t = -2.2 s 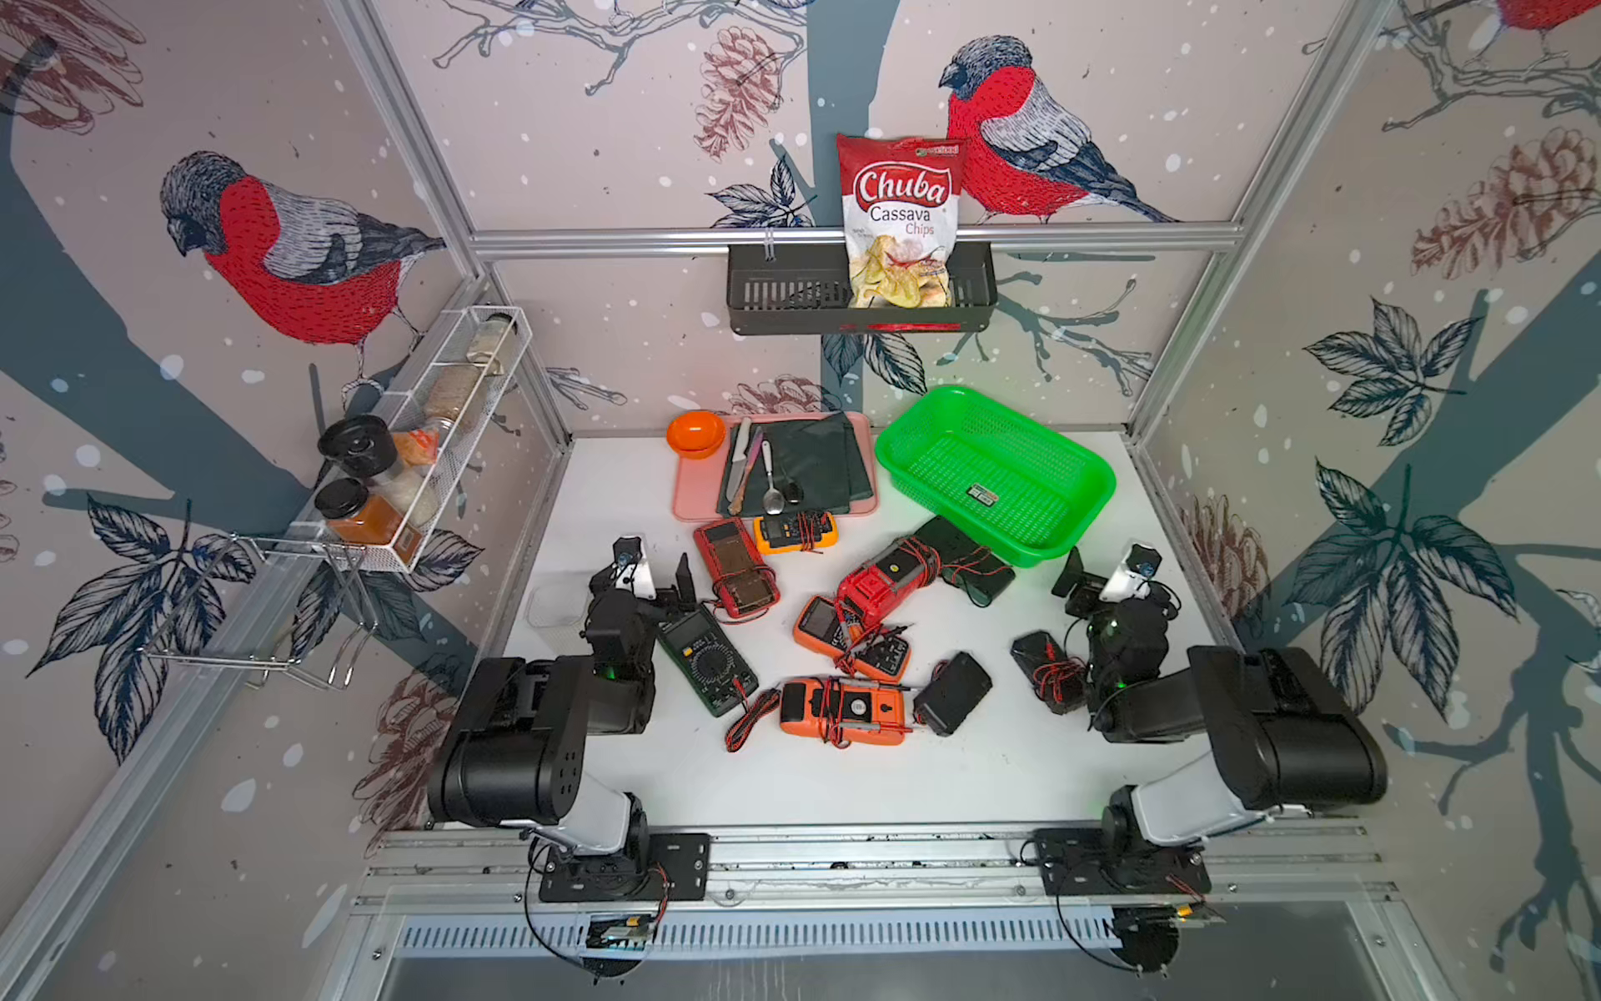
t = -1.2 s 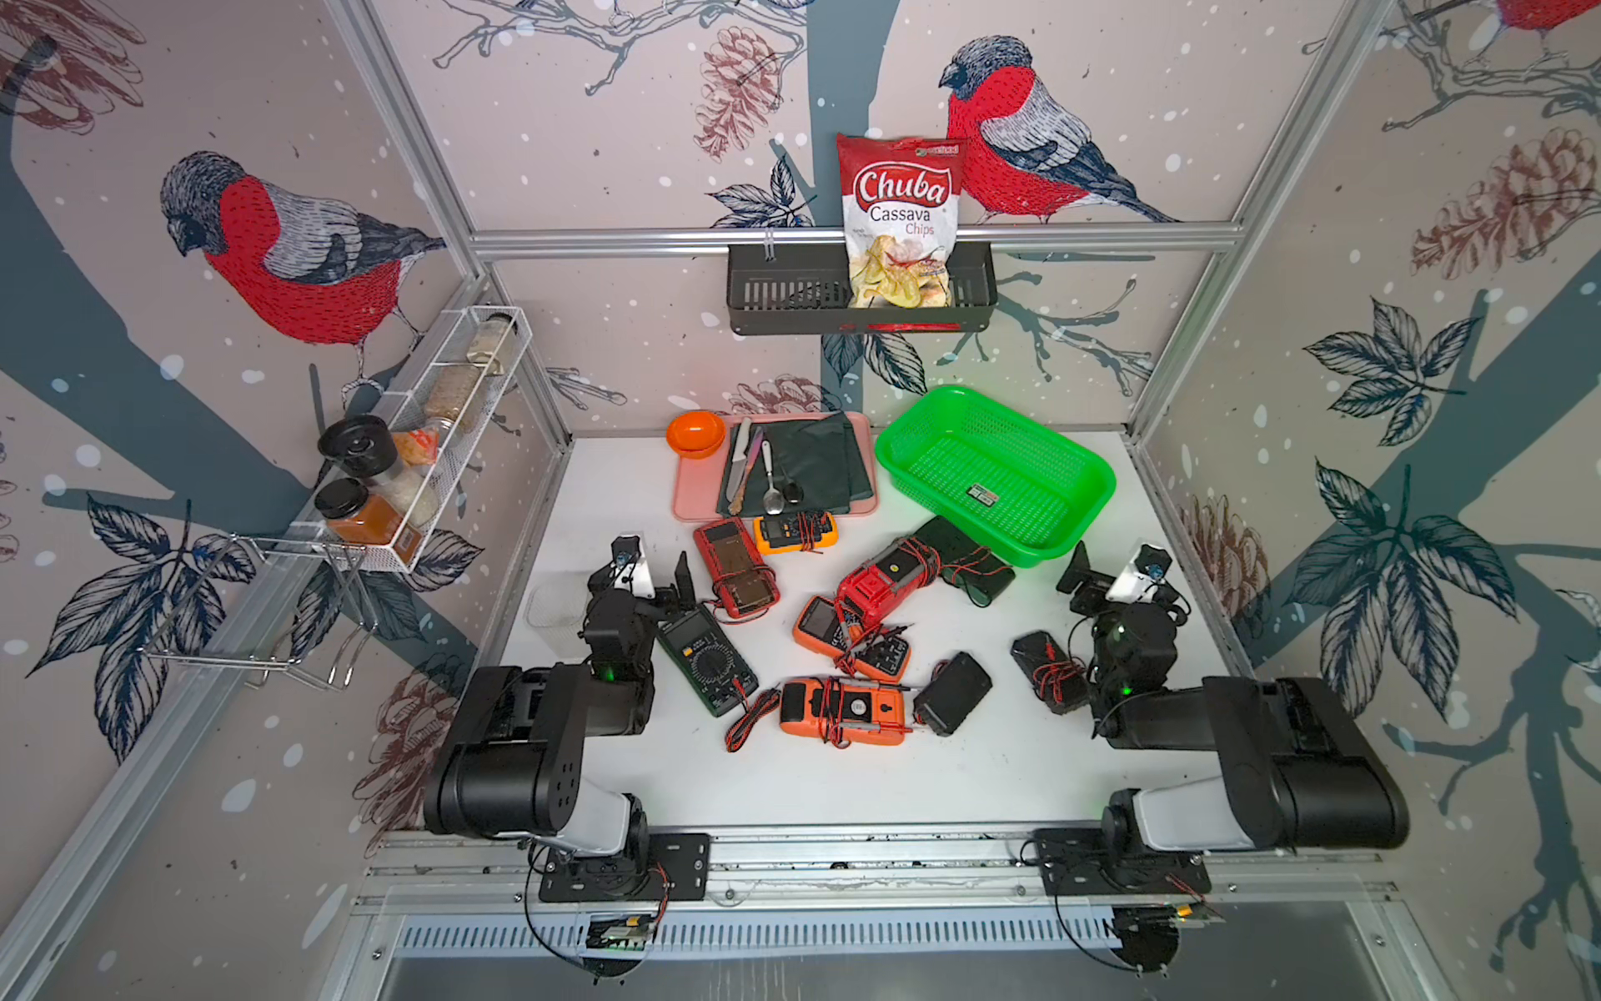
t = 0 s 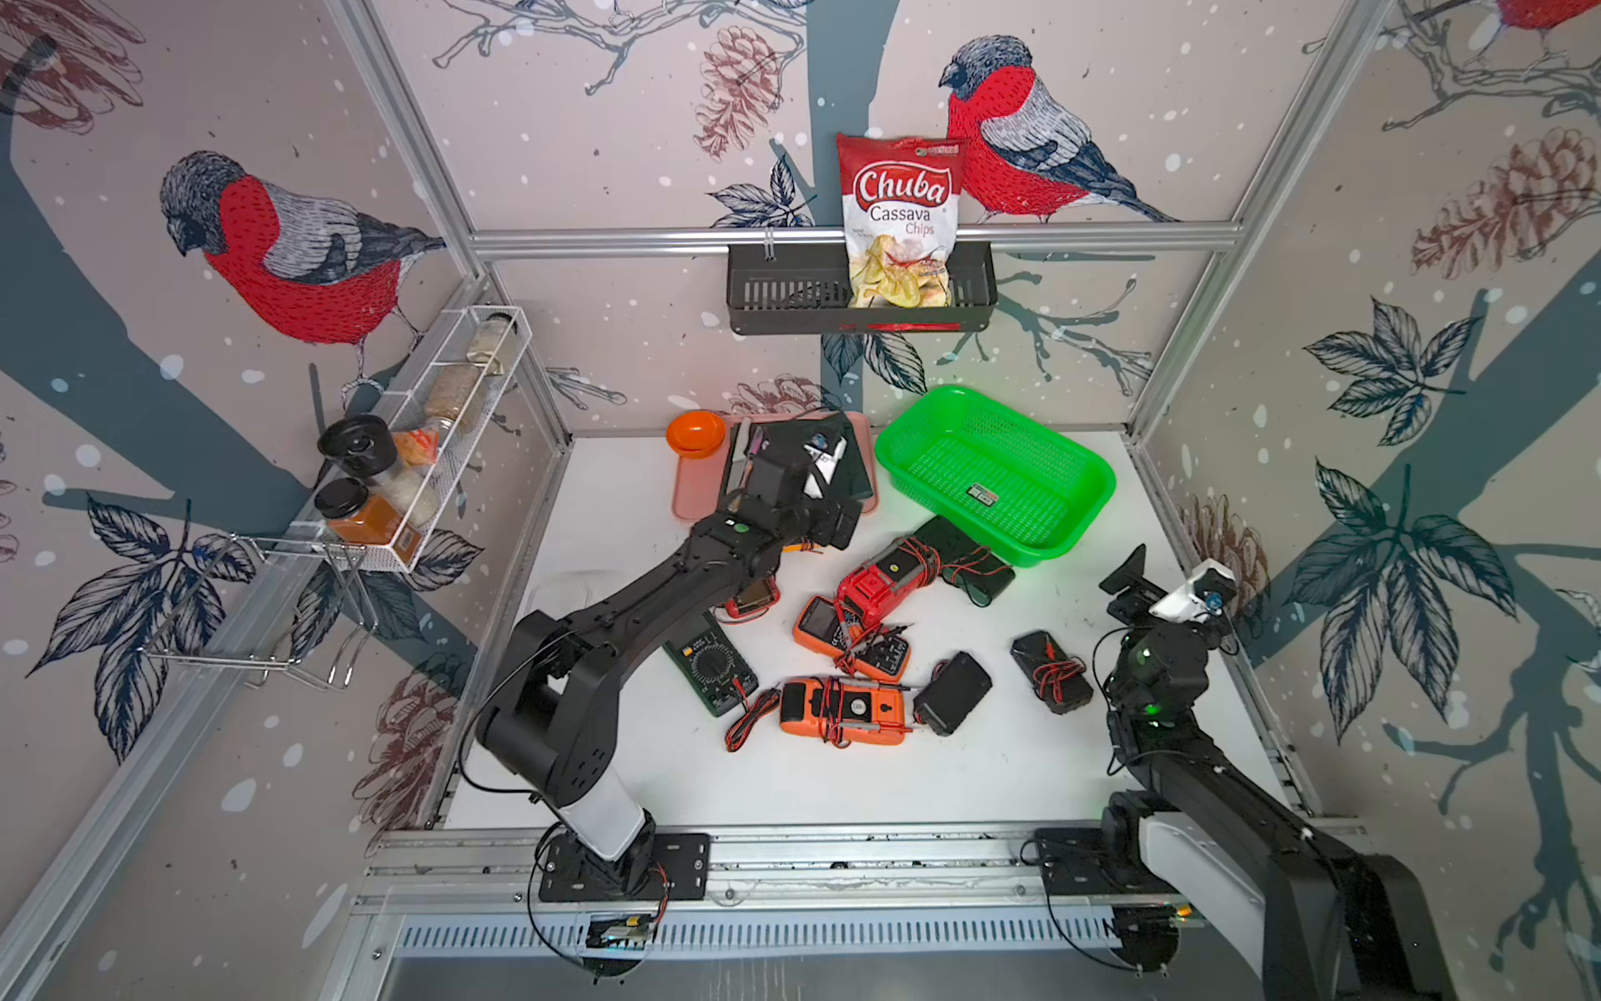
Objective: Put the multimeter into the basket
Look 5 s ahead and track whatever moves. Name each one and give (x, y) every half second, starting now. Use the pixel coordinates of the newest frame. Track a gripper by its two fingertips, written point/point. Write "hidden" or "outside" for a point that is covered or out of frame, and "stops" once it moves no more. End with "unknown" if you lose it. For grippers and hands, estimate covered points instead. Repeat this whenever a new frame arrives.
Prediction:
red multimeter: (888, 578) (888, 578) (888, 578) (887, 579) (883, 581) (882, 563) (891, 530) (902, 513) (925, 486) (949, 459) (961, 439)
robot's left gripper: (806, 479)/(860, 506) (852, 518)/(897, 553) (857, 533)/(900, 569) (869, 538)/(911, 575) (857, 568)/(896, 603) (856, 547)/(894, 580) (859, 518)/(901, 551) (859, 511)/(901, 544) (868, 508)/(909, 542) (865, 494)/(913, 535) (804, 487)/(863, 514)
robot's right gripper: (1142, 548)/(1207, 587) (1140, 548)/(1205, 586) (1137, 547)/(1201, 585) (1128, 543)/(1193, 579) (1126, 543)/(1190, 579) (1111, 522)/(1175, 553) (976, 503)/(1014, 513) (907, 503)/(928, 514) (894, 502)/(908, 513) (918, 486)/(928, 497) (982, 405)/(994, 418)

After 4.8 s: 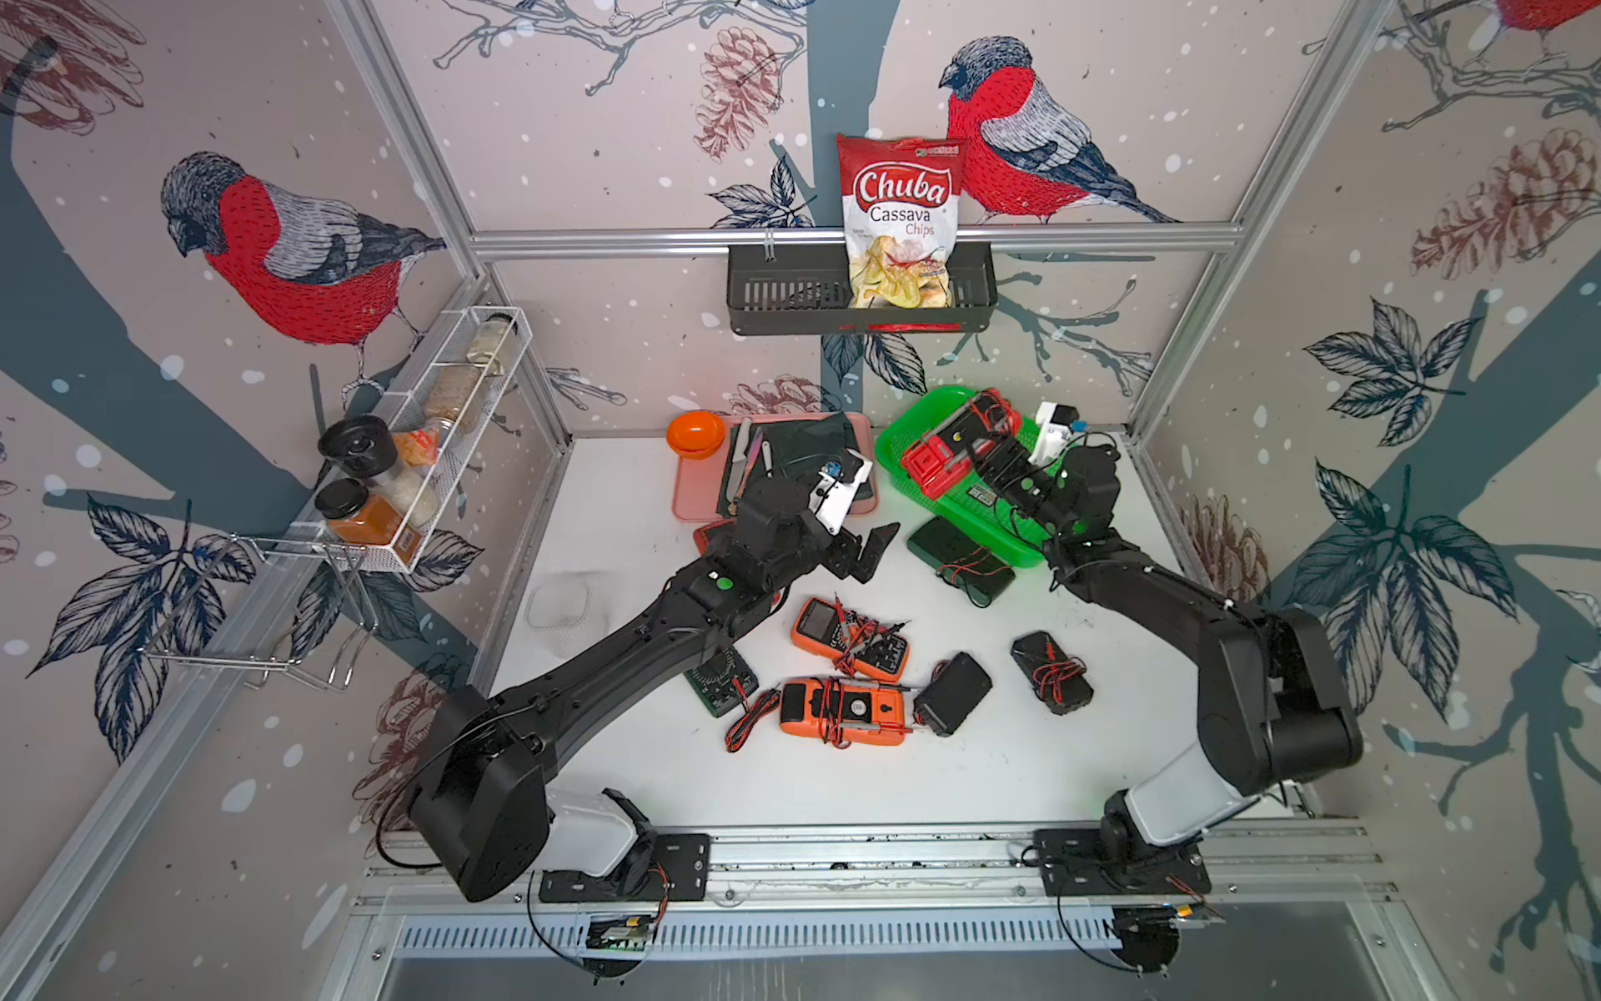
red multimeter: (963, 443) (958, 432) (945, 441) (943, 459) (940, 472) stops
robot's left gripper: (841, 486)/(895, 525) (771, 506)/(830, 517) (765, 521)/(822, 524) stops
robot's right gripper: (963, 430)/(974, 442) (969, 404)/(982, 417) (942, 430)/(955, 443) (937, 450)/(949, 462) (938, 457)/(961, 480) (950, 455)/(982, 479) (925, 451)/(959, 477) (922, 454)/(950, 478) (934, 456)/(952, 468) stops

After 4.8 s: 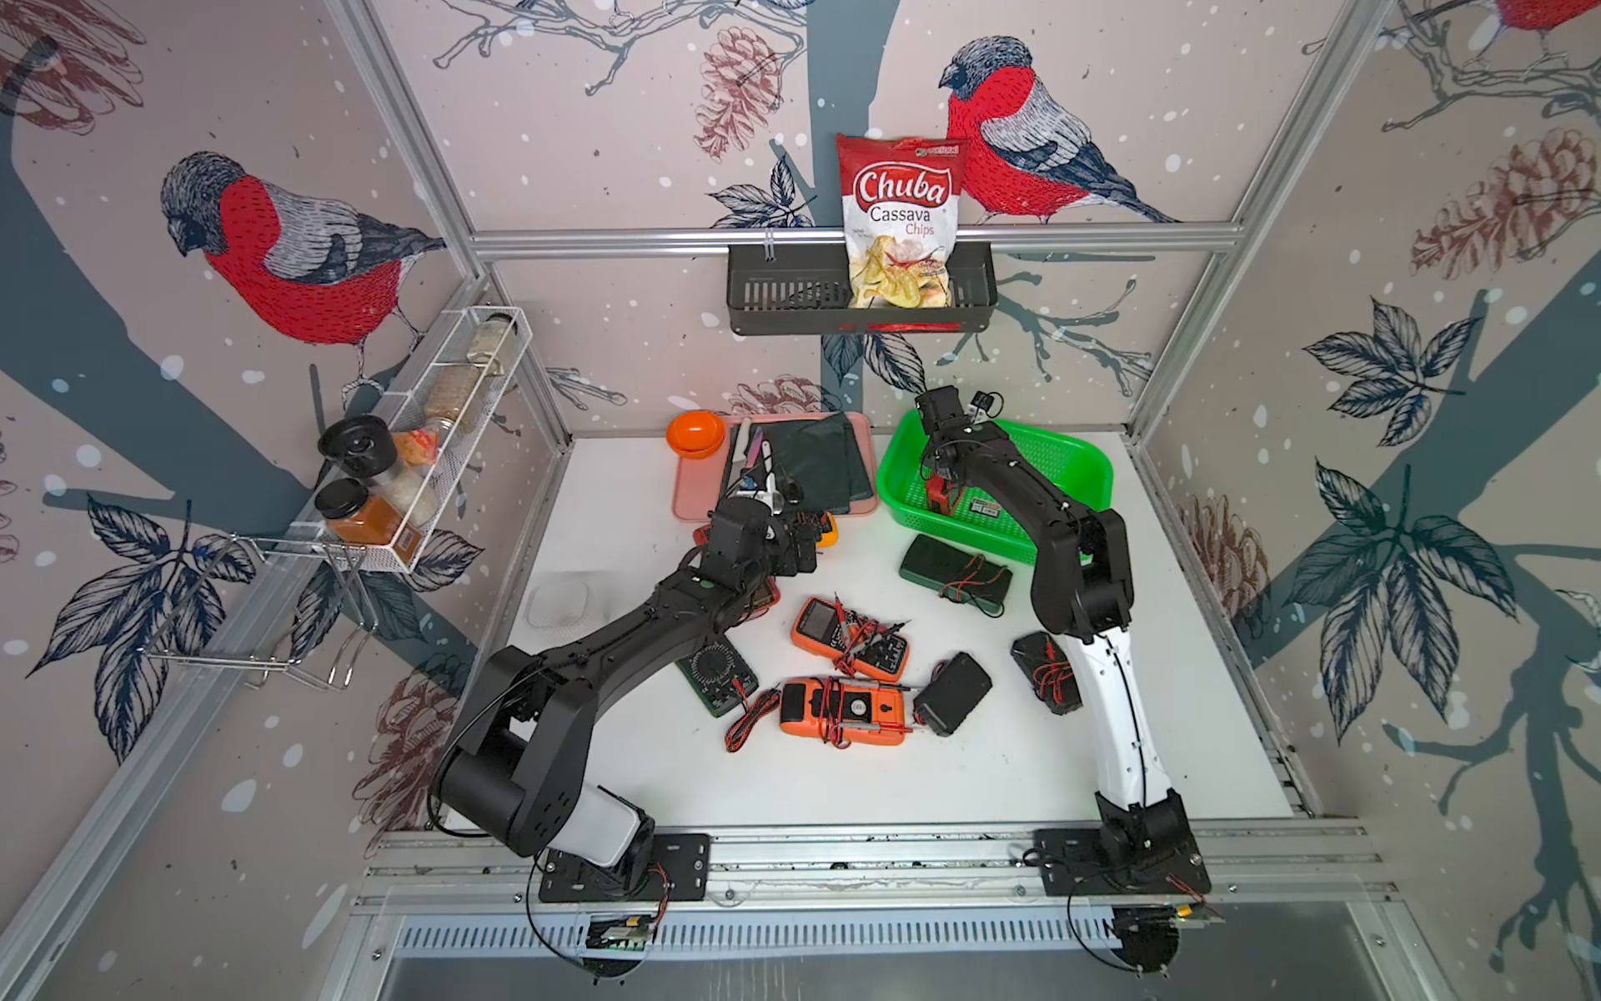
small black multimeter with red leads: (1051, 671) (1051, 671) (1051, 671) (1051, 671) (1051, 671) (1051, 671) (1051, 671) (1051, 673) (1020, 676) stops
robot's right gripper: (943, 454)/(967, 464) (916, 447)/(953, 464) (908, 440)/(940, 454) (908, 444)/(922, 448) (896, 459)/(923, 459) (918, 449)/(961, 450) (1023, 569)/(1084, 592) (1036, 639)/(1091, 674) (992, 647)/(1048, 674) (987, 665)/(1046, 690) (1015, 653)/(1074, 684)

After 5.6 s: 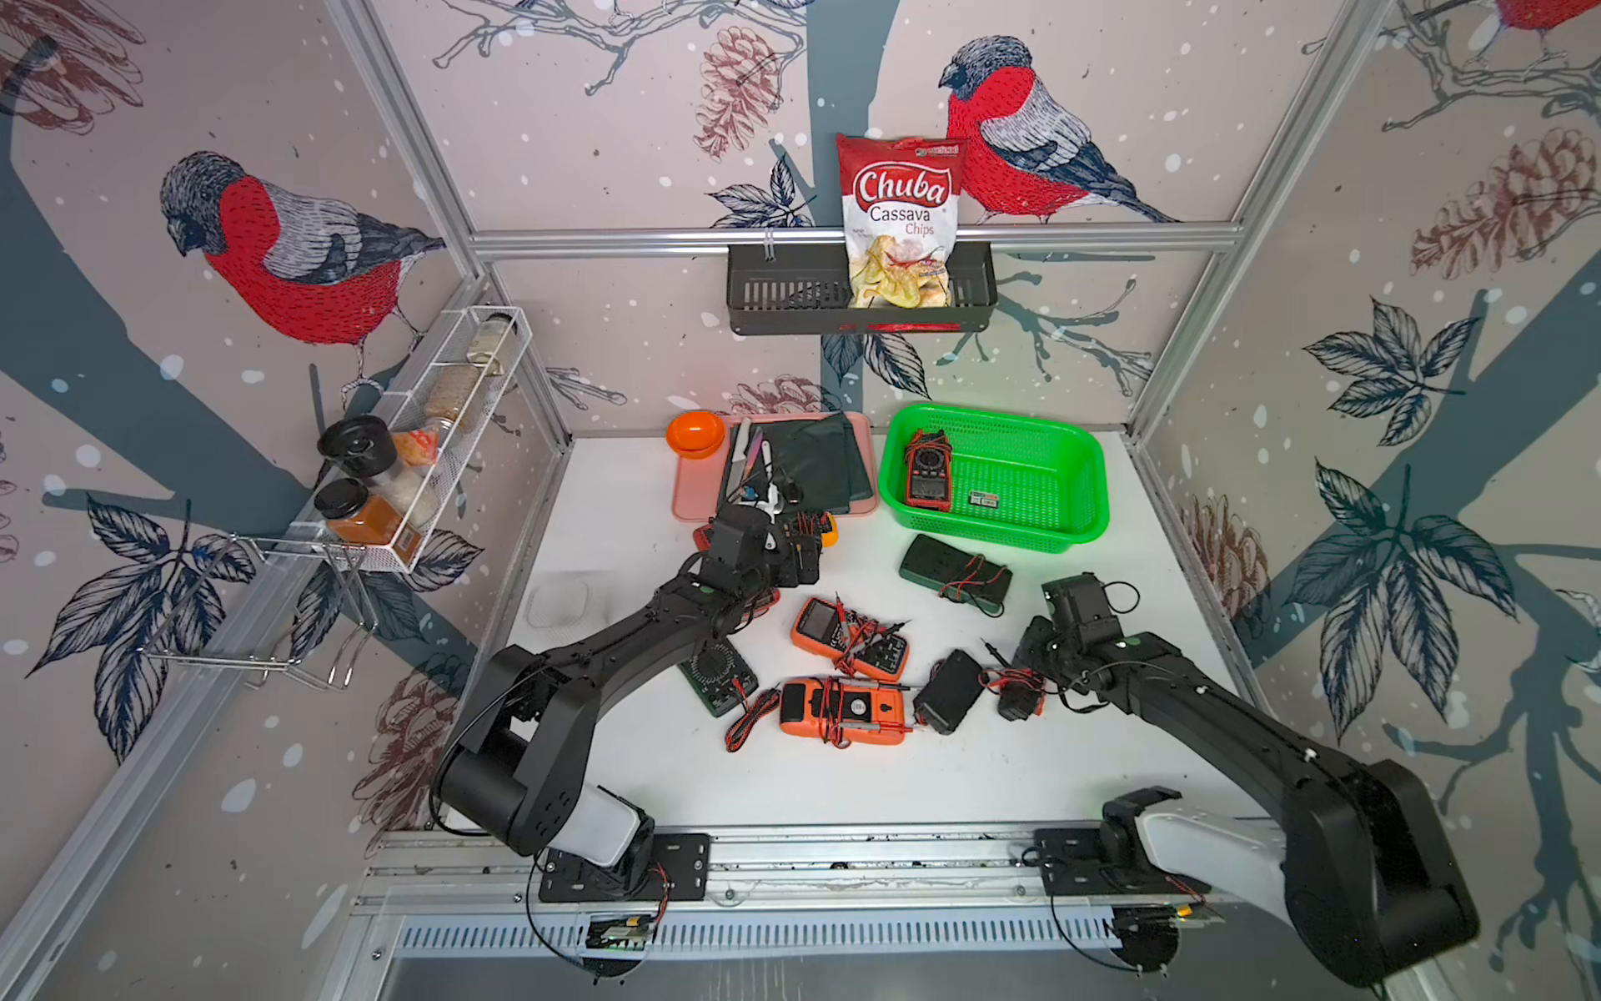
small black multimeter with red leads: (1023, 681) (1025, 617) (1026, 506) (988, 484) (972, 483) (971, 483) (976, 485) (985, 485) (986, 491) (984, 490) (1001, 494)
robot's right gripper: (1027, 647)/(1041, 655) (1024, 569)/(1044, 577) (1031, 449)/(1050, 455) (994, 455)/(1011, 458) (968, 470)/(999, 475) (947, 455)/(979, 462) (959, 470)/(990, 478) (962, 461)/(1011, 474) (978, 487)/(1025, 515) (974, 480)/(994, 492) (999, 471)/(1017, 475)

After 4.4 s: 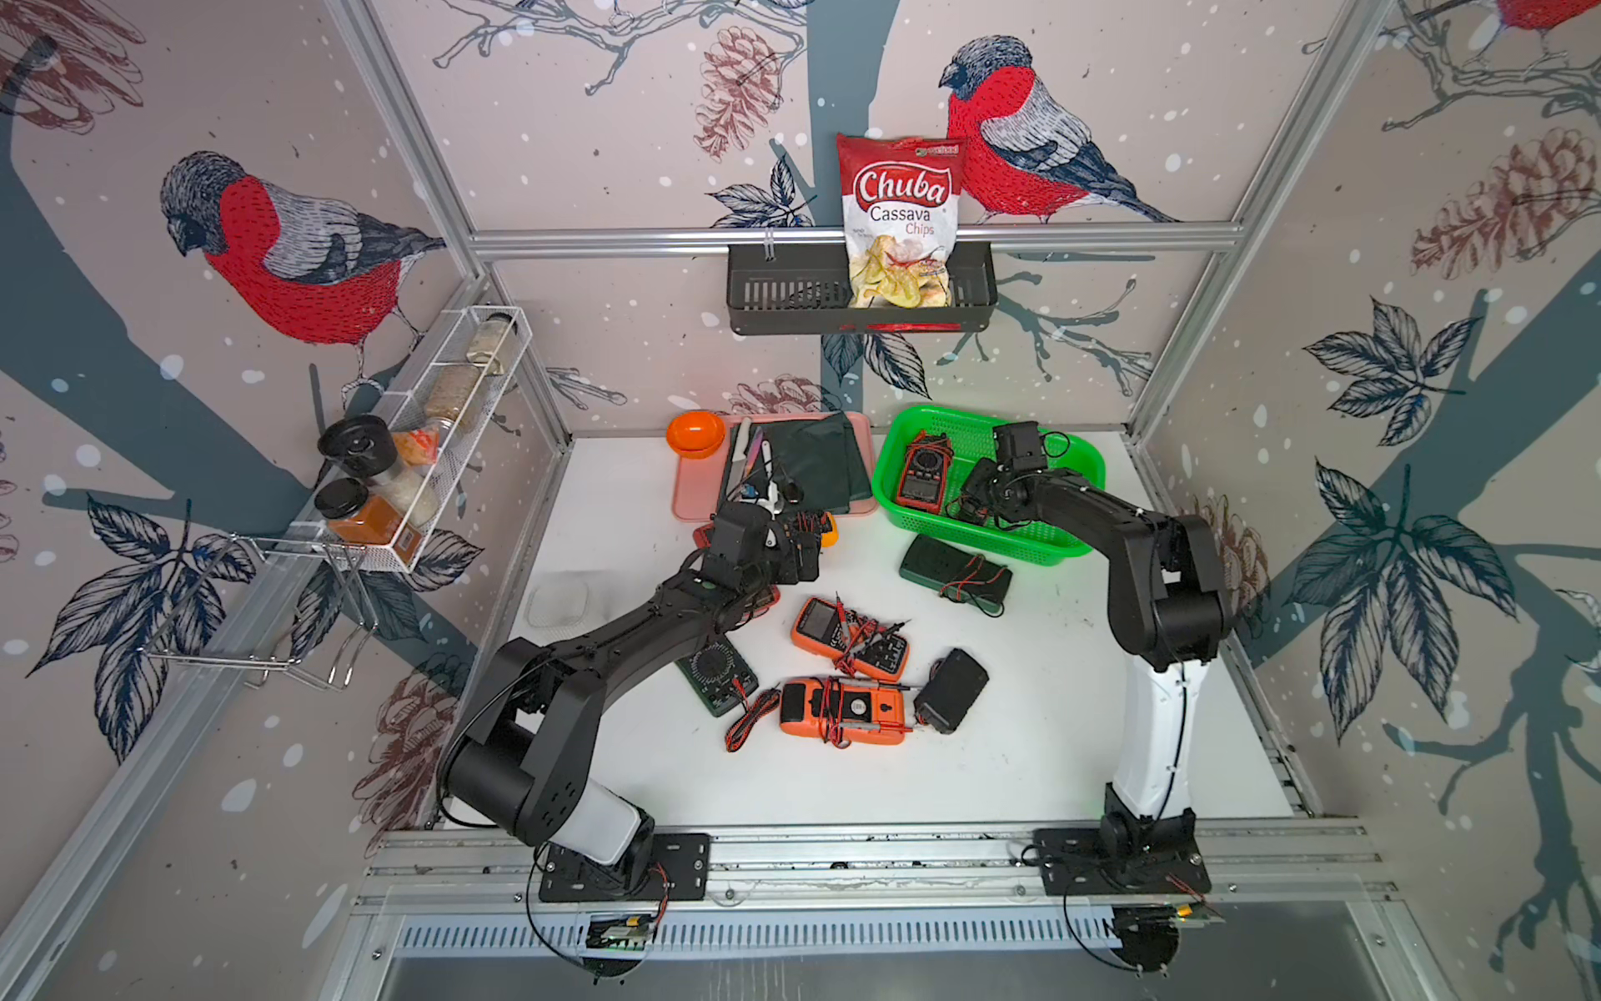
small black multimeter with red leads: (981, 490) (996, 490) (1021, 506) stops
small plain black multimeter: (951, 688) (951, 688) (951, 688) (951, 688) (951, 688) (951, 688) (951, 689) (951, 691) (952, 691) (959, 658) (979, 576)
robot's left gripper: (764, 540)/(819, 541) (763, 539)/(818, 540) (763, 539)/(818, 539) (761, 538)/(816, 538) (761, 531)/(816, 531) (750, 538)/(807, 537) (738, 561)/(794, 557) stops
robot's right gripper: (970, 481)/(996, 498) (991, 473)/(1008, 479) (1036, 496)/(1055, 497) (1033, 505)/(1054, 502) (990, 473)/(1039, 472) (940, 513)/(998, 512) (907, 620)/(970, 624) (929, 674)/(991, 696) (932, 676)/(980, 700) (931, 644)/(972, 656) (993, 530)/(1037, 546)

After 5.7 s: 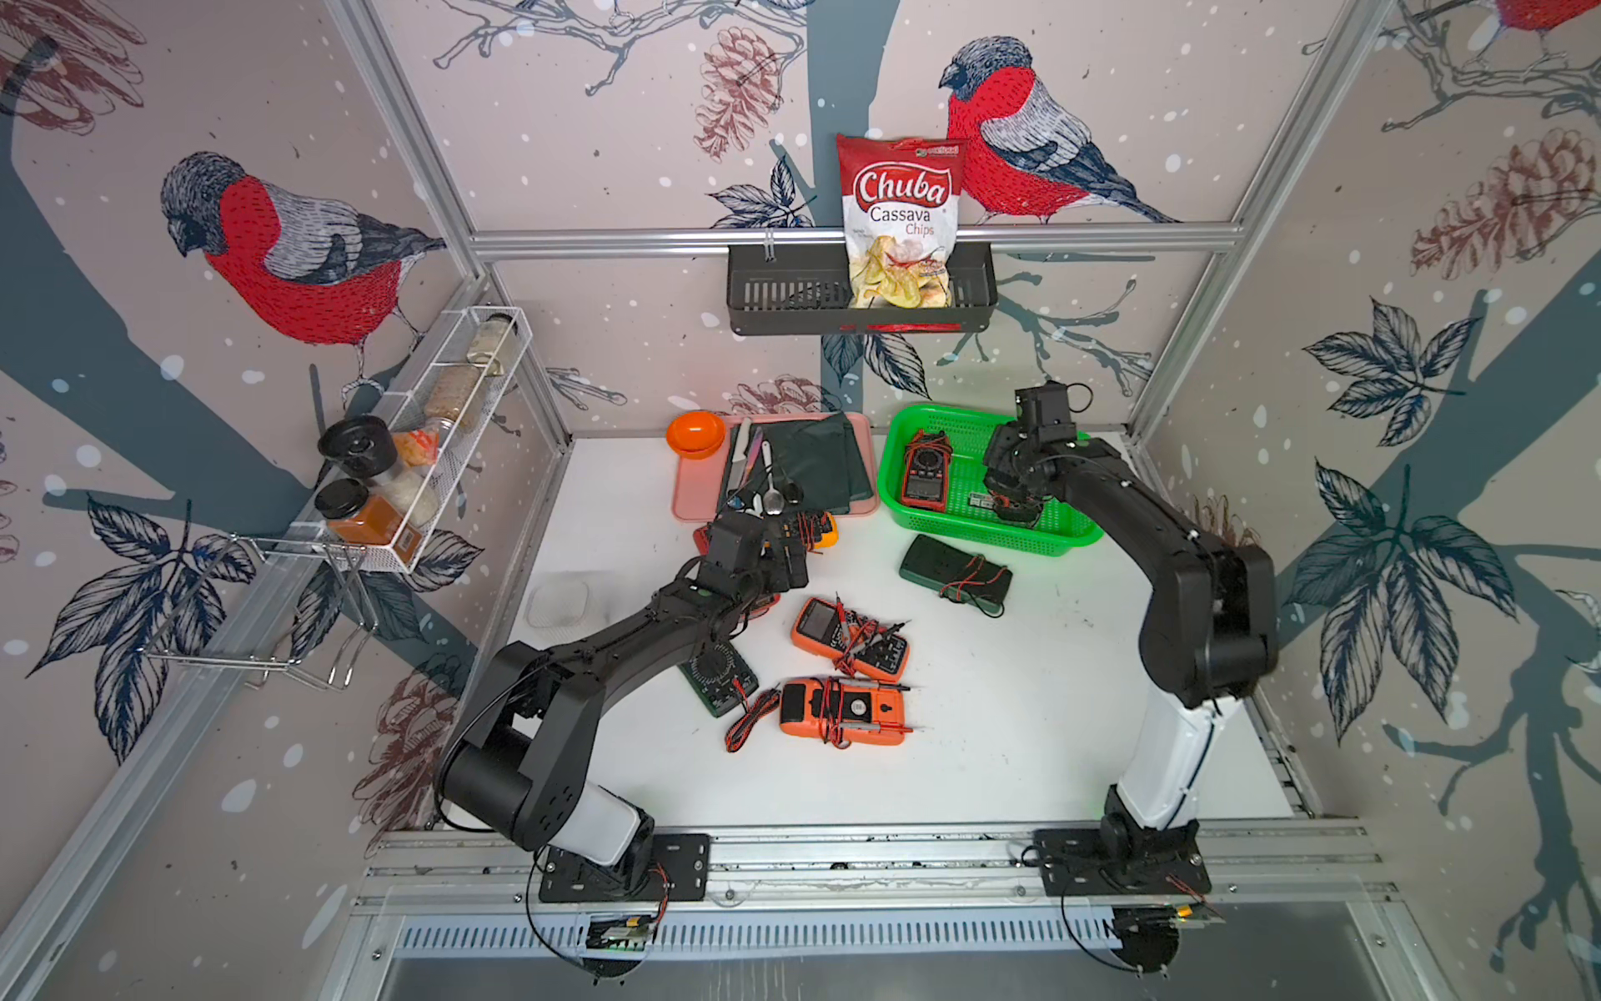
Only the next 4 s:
small plain black multimeter: (1006, 460) (973, 483) (966, 490) stops
robot's left gripper: (748, 553)/(803, 549) (746, 554)/(802, 549) (747, 554)/(802, 550) (747, 554)/(802, 550) (747, 554)/(803, 549) (741, 558)/(796, 551) (719, 595)/(775, 583) (703, 640)/(757, 620) (698, 644)/(752, 624)
robot's right gripper: (995, 446)/(1033, 460) (959, 477)/(994, 487) (943, 491)/(987, 502) (950, 461)/(999, 474) (1016, 491)/(1056, 508) (999, 493)/(1028, 504) (944, 492)/(1002, 497) (844, 648)/(886, 601) (824, 642)/(851, 588)

